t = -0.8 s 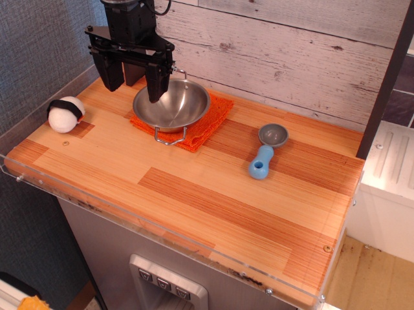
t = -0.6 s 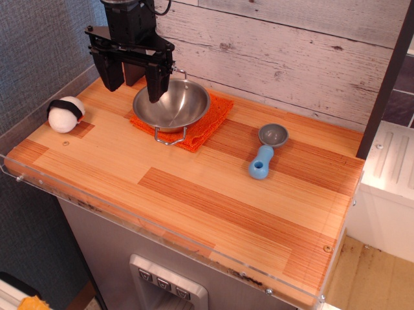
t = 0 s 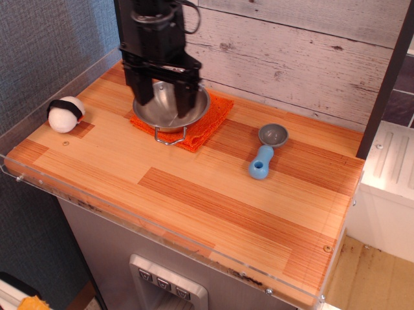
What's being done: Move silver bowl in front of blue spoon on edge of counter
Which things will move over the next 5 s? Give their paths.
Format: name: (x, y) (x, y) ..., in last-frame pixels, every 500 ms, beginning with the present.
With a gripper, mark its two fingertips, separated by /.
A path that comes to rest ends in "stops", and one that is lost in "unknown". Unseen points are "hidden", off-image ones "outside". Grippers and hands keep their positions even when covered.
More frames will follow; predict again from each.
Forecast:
silver bowl: (171, 105) (171, 105) (171, 106) (164, 105) (152, 109) (140, 114) (152, 135) (193, 167) (209, 190) (217, 195) (222, 199)
black robot gripper: (144, 103)/(183, 116) (166, 109)/(202, 123) (173, 119)/(201, 131) (179, 121)/(194, 130) (171, 120)/(182, 127) (160, 119)/(171, 126) (174, 142)/(184, 149) (217, 184)/(227, 190) (230, 208)/(241, 216) (234, 210)/(250, 227) (228, 190)/(257, 221)

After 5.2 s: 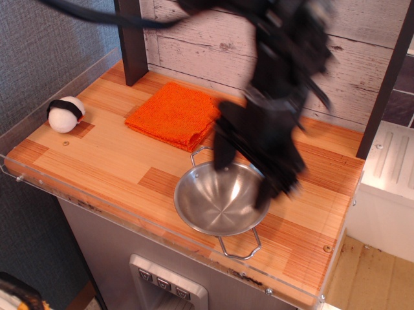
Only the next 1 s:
black robot gripper: (220, 170)/(259, 208) (151, 134)/(197, 155) (149, 129)/(196, 150)

